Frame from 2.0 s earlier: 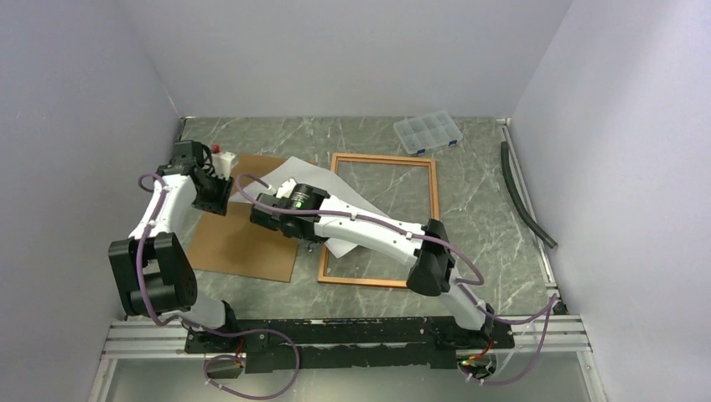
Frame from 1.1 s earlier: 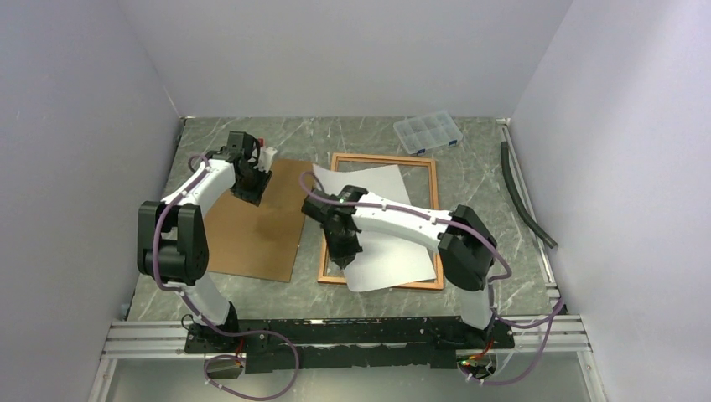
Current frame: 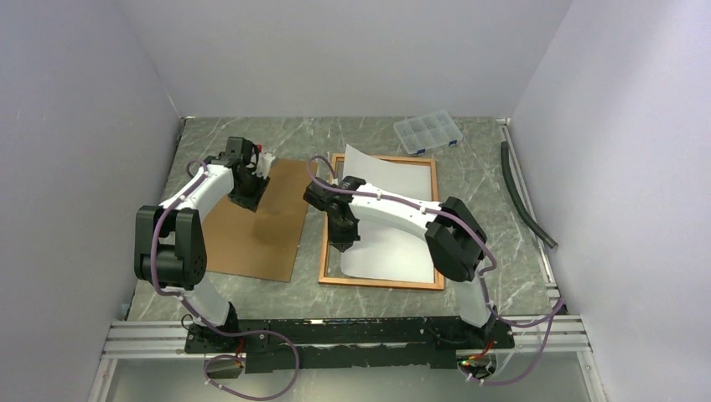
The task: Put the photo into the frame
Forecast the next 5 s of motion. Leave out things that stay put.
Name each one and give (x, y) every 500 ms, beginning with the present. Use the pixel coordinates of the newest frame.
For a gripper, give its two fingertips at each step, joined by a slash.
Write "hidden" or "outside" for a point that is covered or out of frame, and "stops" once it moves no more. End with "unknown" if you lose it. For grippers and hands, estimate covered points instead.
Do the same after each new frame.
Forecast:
brown backing board: (253, 217) (253, 217) (253, 217) (253, 217) (253, 217) (253, 217) (250, 216) (245, 210) (249, 206) (257, 203) (269, 178)
robot's left gripper: (248, 207)/(256, 210) (237, 202)/(254, 209) (225, 202)/(243, 208) (177, 197)/(197, 200) (171, 215)/(181, 216) (181, 215)/(187, 215) (195, 214)/(198, 215) (196, 214)/(197, 214) (206, 213)/(206, 213) (215, 217)/(215, 218) (209, 210)/(222, 211)
robot's right gripper: (343, 249)/(344, 249) (336, 248)/(351, 248) (333, 243)/(351, 242) (289, 221)/(320, 219) (286, 224)/(315, 227) (280, 220)/(307, 227) (275, 214)/(298, 226) (277, 204)/(293, 219) (247, 197)/(255, 208) (279, 206)/(281, 207) (295, 200)/(296, 200)

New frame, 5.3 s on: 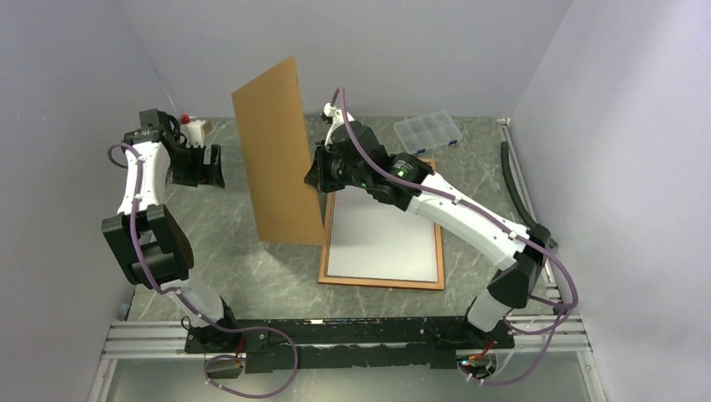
brown backing board: (279, 159) (271, 174) (264, 189) (256, 204) (248, 217) (235, 213) (241, 210) (255, 195) (268, 169) (288, 156) (284, 155)
robot's left gripper: (199, 184)/(224, 185) (203, 131)/(230, 135) (222, 149)/(244, 138) (219, 155)/(246, 143) (227, 156)/(248, 151) (239, 158)/(239, 158) (244, 159)/(244, 159) (251, 156)/(251, 156) (254, 131)/(254, 131) (264, 121)/(264, 121) (254, 111)/(254, 111)
robot's right gripper: (308, 178)/(308, 177) (291, 169)/(291, 168) (269, 177)/(269, 177) (258, 181)/(259, 181) (248, 187)/(248, 187) (225, 195)/(239, 191) (215, 199)/(251, 186) (310, 191)/(334, 192) (323, 192)/(339, 194) (329, 176)/(333, 178) (334, 179)/(333, 181)

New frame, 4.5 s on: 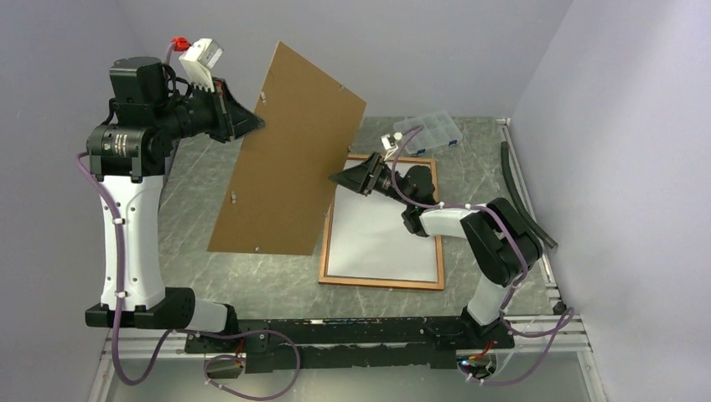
brown backing board: (288, 157) (284, 154) (286, 161) (301, 171) (315, 175) (332, 177) (364, 197) (393, 211) stops
robot's left gripper: (263, 121)/(263, 121) (256, 111)/(256, 111) (243, 114)/(243, 114) (249, 124)/(249, 124) (238, 139)/(255, 138) (218, 149)/(245, 162) (231, 173)/(254, 183) (271, 187)/(289, 200) (283, 191)/(298, 202) stops
robot's right gripper: (329, 176)/(333, 179) (334, 179)/(332, 180) (346, 177)/(344, 178) (351, 172)/(349, 172) (360, 174)/(360, 174) (365, 171)/(365, 171) (398, 187)/(398, 187) (427, 199)/(427, 199) (424, 190)/(424, 190) (422, 193)/(422, 193) (418, 190)/(418, 191)

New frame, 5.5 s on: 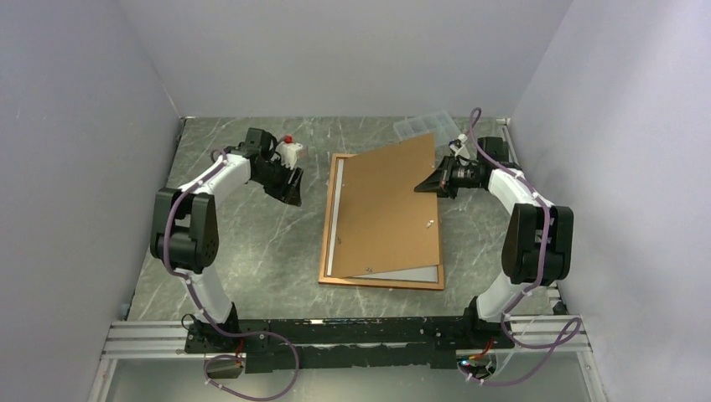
robot's left gripper: (290, 198)/(301, 204) (299, 206)/(307, 210) (307, 209)/(314, 212) (308, 209)/(314, 212) (307, 210)/(313, 213) (306, 211)/(312, 214) (304, 210)/(310, 213) (308, 207)/(315, 210) (311, 200)/(319, 203) stops
robot's right gripper: (415, 189)/(415, 190) (411, 188)/(411, 188) (408, 190)/(409, 190) (402, 193)/(411, 203) (397, 198)/(420, 209) (405, 199)/(433, 205) (409, 197)/(437, 204) (395, 190)/(407, 193) (394, 150)/(409, 157) (388, 156)/(400, 163) (385, 157)/(395, 163)

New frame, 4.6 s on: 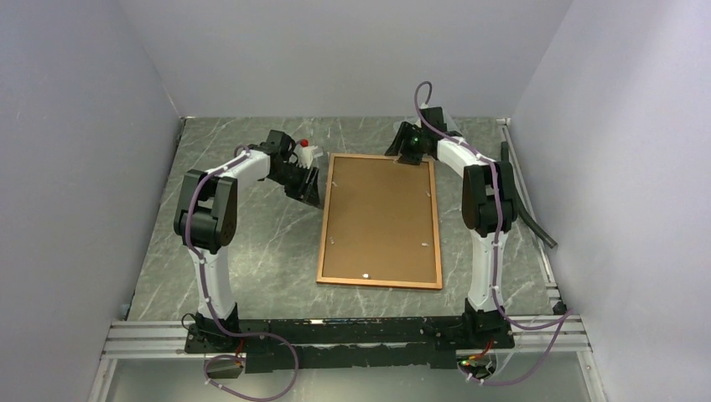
robot's left gripper: (313, 204)/(321, 206) (314, 204)/(321, 206) (314, 204)/(320, 206) (314, 204)/(321, 206) (314, 203)/(321, 205) (314, 201)/(321, 203) (315, 200)/(321, 201) (316, 207)/(321, 209) (318, 216)/(322, 217) stops
robot's right gripper: (387, 154)/(399, 160) (384, 157)/(395, 162) (391, 152)/(401, 158) (390, 150)/(399, 157) (388, 151)/(397, 158) (383, 153)/(392, 160) (358, 160)/(366, 166) (341, 215)/(349, 218) (331, 239)/(339, 241) (328, 241)/(336, 243) (325, 241)/(331, 243)

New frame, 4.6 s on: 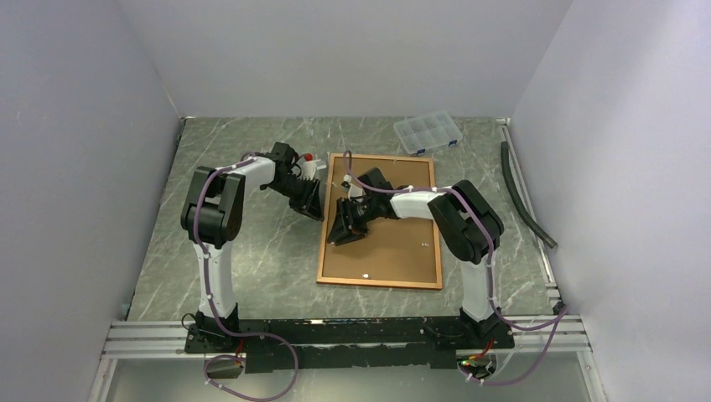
brown backing board: (381, 220) (381, 220) (381, 220) (381, 220) (381, 220) (381, 220) (381, 220) (381, 220) (381, 220) (381, 220) (345, 229)
wooden picture frame: (380, 221) (380, 221) (380, 221) (380, 221) (380, 221) (380, 221) (380, 221) (380, 221) (380, 221) (380, 221) (345, 229)
robot's left gripper: (320, 219)/(324, 219) (321, 220)/(324, 220) (321, 220)/(324, 220) (318, 214)/(321, 214) (320, 186)/(324, 186) (322, 192)/(325, 191) (322, 193)/(325, 193) (321, 193)/(324, 192) (304, 201)/(309, 202) (300, 219)/(304, 221) (281, 242)/(283, 246)
robot's right gripper: (327, 241)/(335, 244) (324, 241)/(330, 243) (320, 238)/(326, 240) (324, 220)/(333, 223) (338, 175)/(348, 178) (334, 171)/(343, 174) (324, 178)/(333, 180) (321, 176)/(336, 180) (414, 143)/(437, 156) (412, 171)/(435, 185) (350, 162)/(372, 171)

